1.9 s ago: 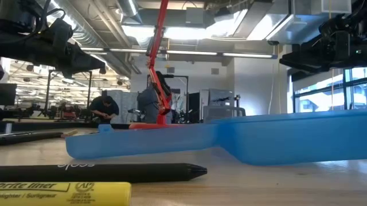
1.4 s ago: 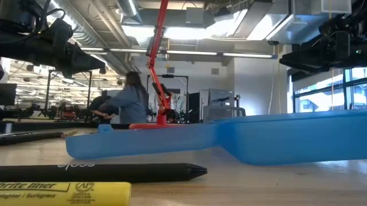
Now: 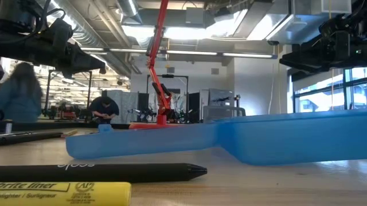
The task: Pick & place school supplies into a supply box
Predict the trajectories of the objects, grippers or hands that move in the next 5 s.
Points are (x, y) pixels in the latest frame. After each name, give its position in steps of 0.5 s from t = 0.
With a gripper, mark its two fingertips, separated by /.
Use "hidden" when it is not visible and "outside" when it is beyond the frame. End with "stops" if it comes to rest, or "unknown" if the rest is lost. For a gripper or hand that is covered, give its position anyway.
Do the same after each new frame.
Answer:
robot's right gripper: (283, 58)/(280, 61) (283, 58)/(280, 61) (283, 59)/(280, 60) (283, 59)/(280, 60) (283, 56)/(280, 62) (283, 55)/(280, 63) (285, 55)/(281, 63) (285, 50)/(281, 57) (283, 20)/(277, 30) (360, 57)/(348, 66) outside

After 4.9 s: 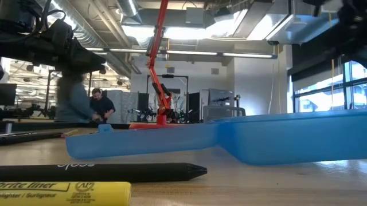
purple-handled scissors: hidden hidden hidden hidden hidden hidden hidden (327, 54) (306, 76) (285, 99) (291, 129)
robot's right gripper: outside outside outside outside outside outside outside (311, 24)/(317, 34) (287, 72)/(296, 81) (297, 103)/(308, 110) (295, 111)/(310, 120)

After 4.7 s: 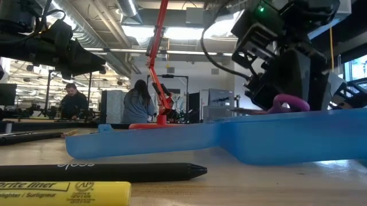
purple-handled scissors: (276, 108) (300, 142) (310, 156) stops
robot's right gripper: (297, 113)/(309, 120) (296, 107)/(315, 120) (273, 65)/(279, 84) (338, 35)/(324, 56) outside outside outside outside outside outside outside

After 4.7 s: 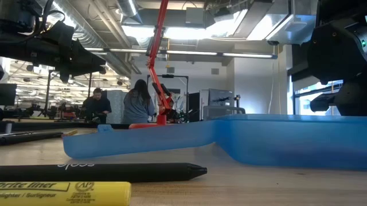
orange pencil with yellow eraser cap: hidden hidden hidden hidden (347, 8) (283, 41) (279, 81) (288, 105) (292, 118) (294, 123) (301, 137)
robot's right gripper: outside outside outside outside outside (311, 41)/(314, 46) (336, 85)/(340, 87) (334, 111)/(340, 113) (331, 118)/(337, 120) (327, 117)/(342, 120) (343, 76)/(359, 78)

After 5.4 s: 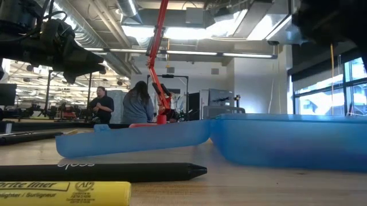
translucent blue supply box: (236, 141) (231, 130) (227, 118) (216, 117) (183, 152) (183, 151) (183, 151) (187, 150) (201, 143) stops
purple-handled scissors: (307, 157) hidden hidden hidden (322, 160) (301, 158) (301, 158) (299, 158) (287, 157) (276, 154) (276, 154)
orange pencil with yellow eraser cap: (307, 148) hidden hidden hidden hidden hidden hidden hidden hidden (281, 146) (281, 146)
black pen with white logo: (100, 173) (100, 173) (100, 173) (100, 173) hidden hidden hidden hidden (92, 165) (87, 162) (87, 162)
robot's left gripper: (104, 68)/(103, 61) (105, 68)/(104, 62) (105, 68)/(104, 62) (98, 24)/(90, 14) (103, 40)/(99, 34) (86, 39)/(83, 36) (79, 71)/(79, 71) (86, 134)/(85, 134) (127, 125)/(127, 125) (126, 92)/(126, 92) (112, 55)/(112, 55)
robot's right gripper: outside outside outside outside outside (352, 113)/(365, 114) (338, 114)/(349, 114) (352, 113)/(362, 114) (347, 113)/(355, 113) (360, 113)/outside (352, 118)/outside

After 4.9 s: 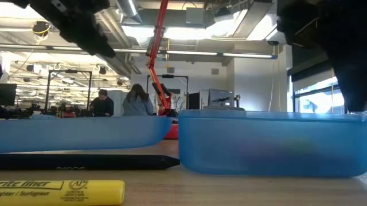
light blue pen: hidden hidden hidden hidden hidden (251, 88) (234, 101) hidden hidden hidden hidden
robot's left gripper: (115, 56)/(115, 55) (107, 58)/(107, 58) (107, 58)/(107, 58) (107, 58)/(107, 58) (107, 58)/(107, 58) (103, 59)/(103, 59) (100, 60)/(100, 60) (100, 60)/(100, 60) (106, 74)/(106, 68) (109, 76)/(110, 67) (111, 76)/(113, 67)
robot's right gripper: (349, 112)/outside (358, 149)/outside outside outside outside (285, 94)/(289, 97) (254, 118)/(259, 121) (252, 117)/(260, 122) (268, 77)/(272, 78) (257, 64)/(260, 70) (256, 87)/(259, 89)

